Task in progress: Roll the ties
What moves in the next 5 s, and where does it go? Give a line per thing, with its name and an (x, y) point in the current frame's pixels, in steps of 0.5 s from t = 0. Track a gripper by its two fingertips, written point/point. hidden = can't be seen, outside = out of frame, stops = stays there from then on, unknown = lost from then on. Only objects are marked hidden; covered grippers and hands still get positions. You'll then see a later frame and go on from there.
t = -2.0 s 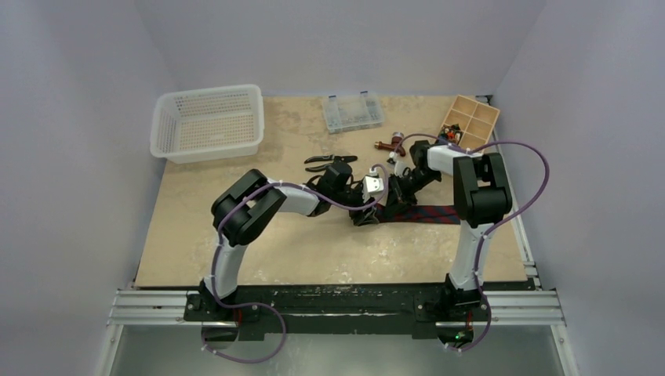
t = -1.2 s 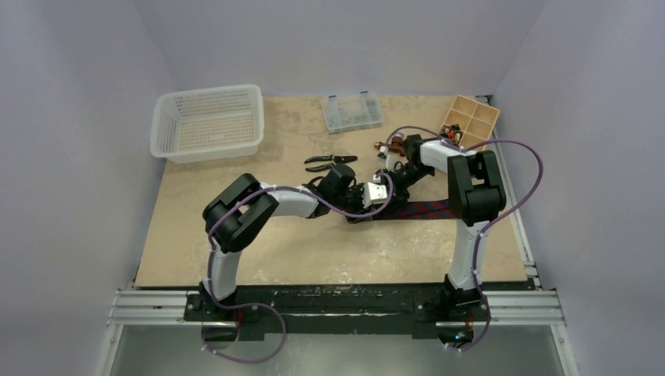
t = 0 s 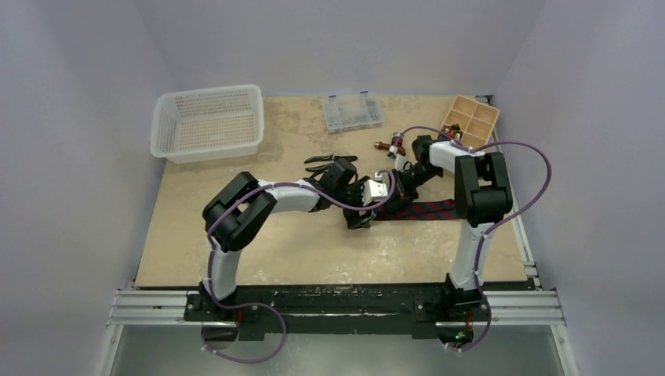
red and navy striped tie: (418, 210) (418, 210) (418, 210) (418, 211) (418, 213) (419, 215) (420, 216) (420, 217) (422, 224) (417, 220) (398, 192)
robot's left gripper: (366, 206)/(370, 226) (367, 202)/(373, 220) (383, 207)/(387, 221) (388, 208)/(391, 218) (386, 209)/(388, 219) (383, 209)/(384, 218) (382, 209)/(382, 218) (382, 210)/(382, 219) (381, 210)/(382, 226) (384, 218)/(384, 224) (364, 194)/(367, 200)
robot's right gripper: (385, 212)/(385, 212) (387, 213)/(387, 213) (388, 214)/(388, 214) (388, 214)/(388, 214) (387, 214)/(389, 214) (391, 199)/(401, 199) (383, 205)/(388, 208) (384, 206)/(384, 206) (386, 217)/(386, 217) (388, 215)/(390, 216) (394, 186)/(398, 186)

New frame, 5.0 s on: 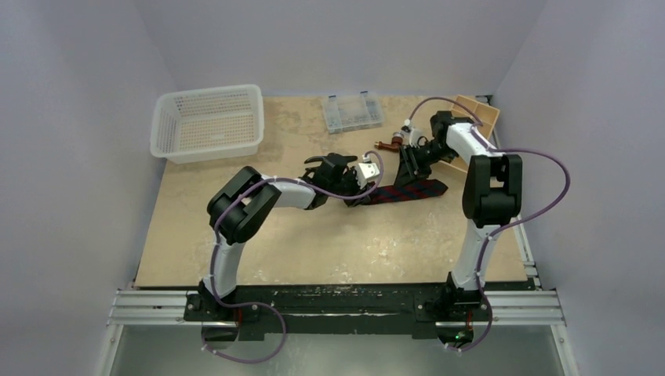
red and navy striped tie: (398, 192) (396, 195) (394, 199) (393, 207) (393, 207) (396, 208) (396, 208) (396, 208) (396, 208) (397, 210) (398, 213)
robot's left gripper: (364, 194)/(367, 200) (364, 194)/(367, 200) (358, 203)/(359, 209) (357, 208)/(359, 214) (357, 213)/(358, 220) stops
robot's right gripper: (394, 186)/(398, 186) (393, 193)/(394, 193) (392, 202)/(393, 202) (393, 210)/(393, 210) (393, 211)/(393, 211) (398, 203)/(403, 203) (412, 192)/(422, 192) (416, 199)/(421, 199) (424, 205)/(424, 205) (424, 209)/(424, 209) (422, 214)/(428, 214)

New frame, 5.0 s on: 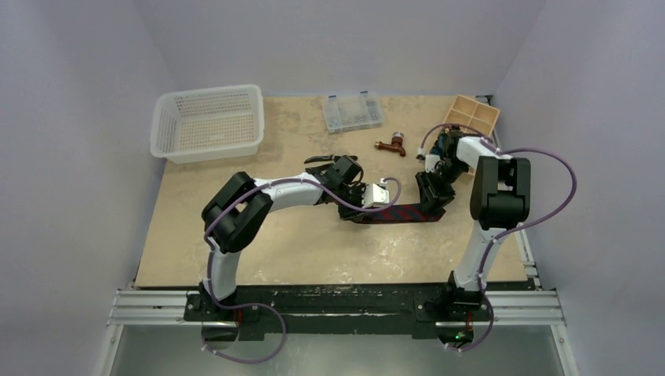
robot's left gripper: (358, 212)/(358, 220) (358, 212)/(358, 220) (358, 212)/(358, 220) (358, 212)/(359, 220) (359, 211)/(360, 221) (363, 203)/(366, 226) (366, 201)/(371, 223) (344, 176)/(355, 204) (362, 202)/(366, 224) (356, 208)/(361, 231) (357, 210)/(363, 232)
robot's right gripper: (422, 213)/(430, 213) (399, 185)/(409, 186) (368, 205)/(374, 208) (367, 211)/(371, 213) (370, 213)/(370, 213) (374, 215)/(374, 215) (375, 215)/(375, 215) (375, 215)/(375, 215) (375, 215)/(375, 215) (374, 219)/(374, 219) (370, 227)/(370, 227)

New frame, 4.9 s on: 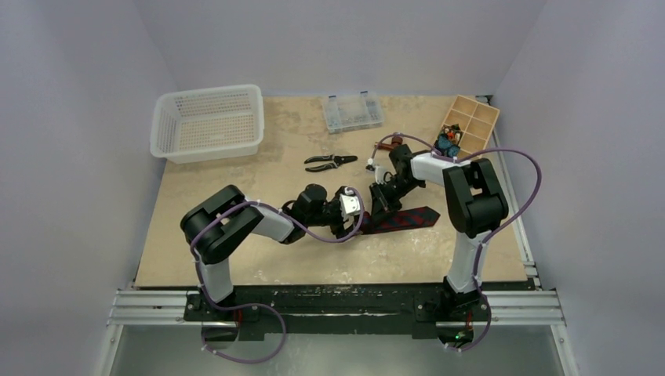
robot's left gripper: (356, 210)/(362, 232) (359, 218)/(363, 232) (363, 224)/(365, 231) (361, 220)/(362, 229) (361, 219)/(362, 228) (362, 217)/(363, 230) (369, 215)/(372, 230) (370, 213)/(374, 231) (375, 215)/(377, 224) (369, 218)/(371, 227) (367, 214)/(369, 223)
robot's right gripper: (371, 226)/(371, 226) (369, 227)/(369, 227) (368, 228)/(368, 228) (376, 220)/(384, 220) (368, 214)/(374, 216) (374, 219)/(374, 219) (381, 221)/(381, 221) (380, 221)/(380, 221) (376, 223)/(376, 223) (381, 209)/(383, 209) (385, 216)/(386, 216)

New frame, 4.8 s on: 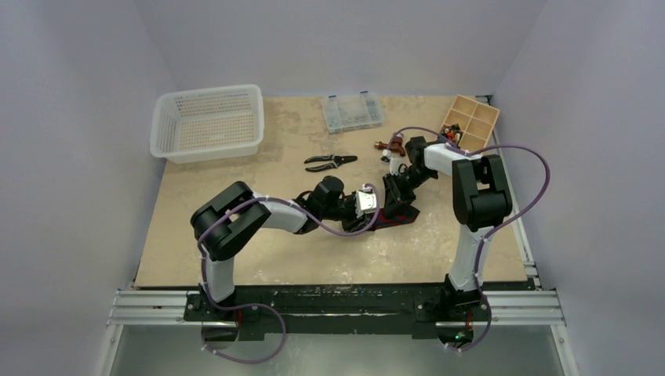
robot's left gripper: (369, 216)/(371, 225) (363, 212)/(365, 221) (364, 212)/(366, 221) (365, 212)/(366, 221) (355, 211)/(360, 229) (365, 208)/(369, 227) (373, 213)/(376, 222) (364, 213)/(366, 223) (364, 213)/(367, 223) (372, 206)/(377, 222) (378, 209)/(381, 217)
robot's right gripper: (384, 215)/(386, 215) (384, 216)/(386, 216) (371, 208)/(379, 209) (366, 216)/(369, 218) (372, 219)/(372, 219) (376, 219)/(376, 219) (375, 217)/(377, 217) (372, 204)/(380, 205) (371, 211)/(371, 211) (381, 211)/(381, 211) (383, 212)/(383, 212)

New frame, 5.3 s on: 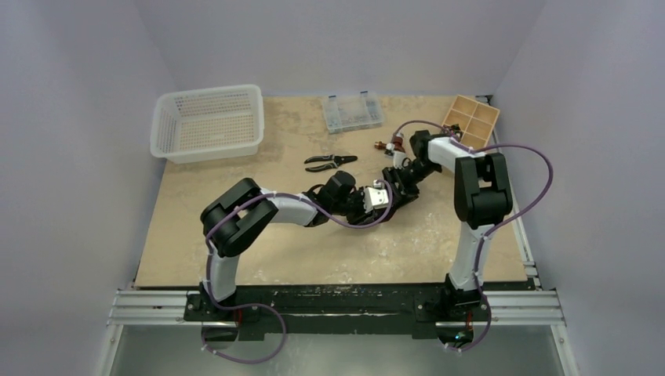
red and navy striped tie: (379, 211) (378, 211) (378, 210) (378, 210) (378, 209) (378, 208) (383, 203) (414, 173) (450, 149) (481, 143) (482, 142)
robot's left gripper: (370, 211)/(372, 220) (370, 211)/(372, 220) (370, 211)/(372, 220) (370, 211)/(372, 220) (370, 208)/(372, 223) (369, 206)/(374, 232) (370, 208)/(373, 225) (357, 197)/(363, 223) (348, 199)/(355, 223) (342, 195)/(351, 217) (339, 197)/(350, 217)
robot's right gripper: (384, 209)/(392, 209) (381, 203)/(394, 208) (374, 205)/(380, 211) (372, 211)/(376, 213) (374, 212)/(374, 212) (374, 212)/(374, 213) (375, 211)/(375, 211) (397, 186)/(397, 186) (465, 149)/(465, 149) (493, 139)/(493, 139) (479, 146)/(479, 146)

